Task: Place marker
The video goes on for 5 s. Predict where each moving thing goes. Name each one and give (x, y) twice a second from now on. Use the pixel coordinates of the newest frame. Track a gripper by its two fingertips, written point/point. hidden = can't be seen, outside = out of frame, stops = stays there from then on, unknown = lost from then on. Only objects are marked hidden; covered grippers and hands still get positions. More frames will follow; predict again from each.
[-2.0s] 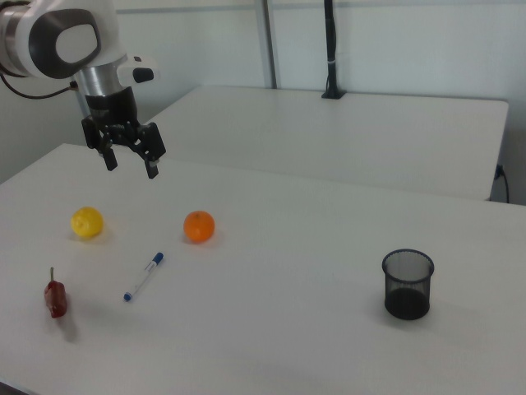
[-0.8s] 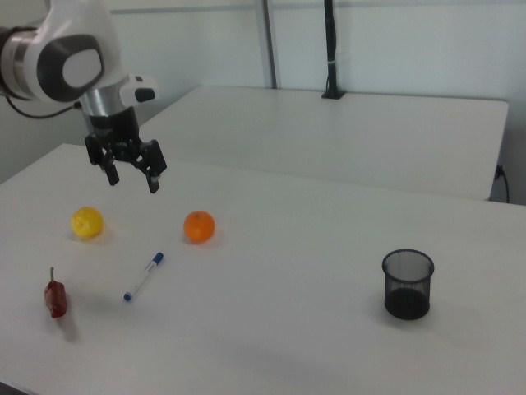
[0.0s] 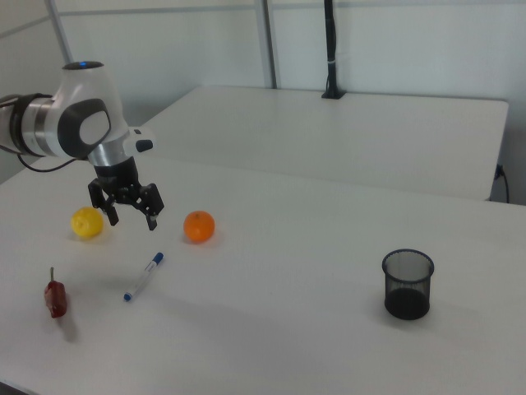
white marker with blue cap: (144, 276) (144, 276) (144, 276) (144, 277) (144, 277) (144, 275) (149, 254) (157, 217) (169, 181) (200, 153) (256, 141)
gripper: (152, 228)/(117, 224) (156, 248)/(123, 243) (157, 257)/(129, 254) (156, 268)/(135, 266) (152, 274)/(139, 273) (148, 276)/(142, 275) (155, 252)/(149, 251) (160, 214)/(154, 213) (171, 184)/(165, 182) (197, 154)/(191, 152) (257, 139)/(252, 136)

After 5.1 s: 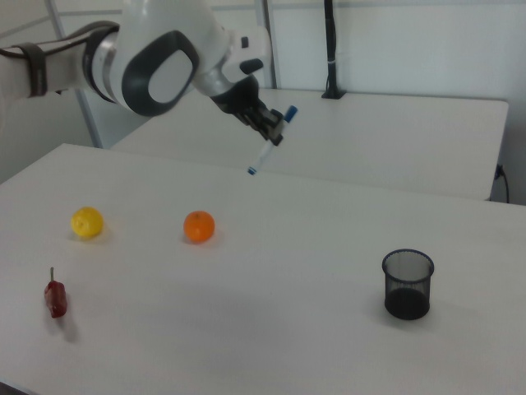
white marker with blue cap: (273, 140) (333, 162) (389, 188) (424, 225) (418, 228) (412, 232) (408, 239) (407, 254) (405, 269) (404, 276) (404, 276)
gripper: (277, 141)/(272, 139) (344, 162)/(338, 159) (393, 187)/(387, 184) (429, 224)/(423, 221) (430, 238)/(424, 234) (422, 235)/(416, 231) (423, 238)/(401, 226) (428, 227)/(395, 210) (386, 202)/(355, 182) (279, 179)/(249, 157) (206, 144)/(175, 127)

